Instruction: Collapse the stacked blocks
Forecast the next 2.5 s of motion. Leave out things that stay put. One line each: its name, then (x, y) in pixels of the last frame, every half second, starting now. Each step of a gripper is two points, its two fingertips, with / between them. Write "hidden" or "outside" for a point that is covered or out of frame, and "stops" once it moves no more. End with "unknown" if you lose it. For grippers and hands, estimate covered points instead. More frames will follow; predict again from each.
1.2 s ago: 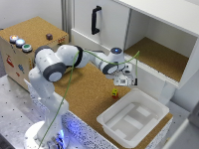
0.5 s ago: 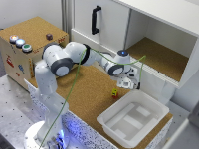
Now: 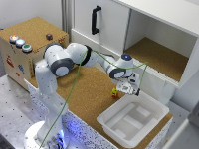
yellow block: (115, 92) (115, 92) (110, 92) (102, 90) stops
gripper: (127, 90)/(127, 90) (124, 90)/(124, 90) (117, 89)/(117, 89) (105, 88)/(105, 87) (104, 85)/(104, 85) (112, 86)/(103, 83)

